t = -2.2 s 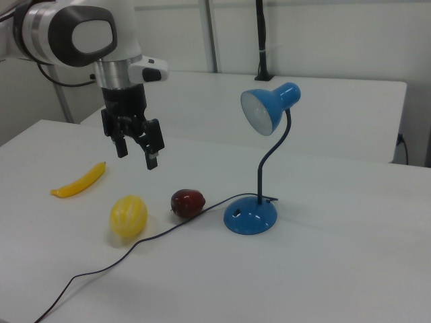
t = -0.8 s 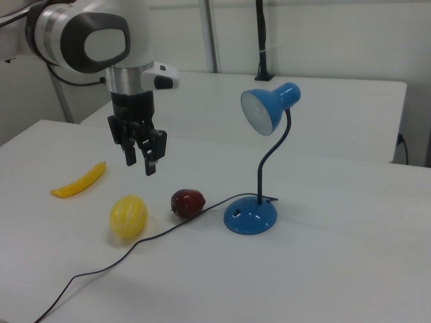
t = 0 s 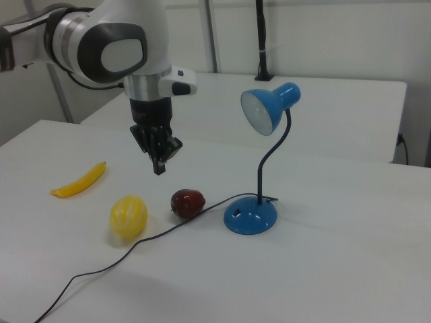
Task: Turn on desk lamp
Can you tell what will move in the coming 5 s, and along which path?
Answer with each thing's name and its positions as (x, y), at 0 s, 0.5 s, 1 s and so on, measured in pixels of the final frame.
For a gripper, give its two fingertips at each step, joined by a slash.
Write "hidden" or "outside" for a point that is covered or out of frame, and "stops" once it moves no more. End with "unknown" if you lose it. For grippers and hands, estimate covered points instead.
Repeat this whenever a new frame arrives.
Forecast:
gripper: (161, 172)/(161, 172) (165, 173)/(165, 173) (171, 172)/(171, 172) (193, 180)/(193, 180) (226, 196)/(226, 195) (230, 199)/(229, 199) (232, 203)/(232, 202) (235, 205)/(234, 204) (238, 206)/(238, 206) stops

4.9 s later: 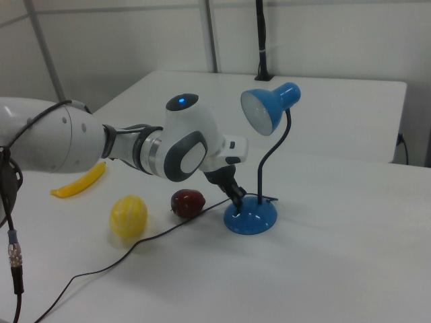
gripper: (239, 205)/(239, 205) (240, 207)/(240, 207) (241, 209)/(240, 209) (241, 211)/(241, 210) (240, 212)/(240, 212) (239, 213)/(239, 213) (239, 213)/(239, 213) (240, 213)/(240, 213) (240, 213)/(240, 213) (236, 198)/(236, 198) (196, 188)/(185, 182)

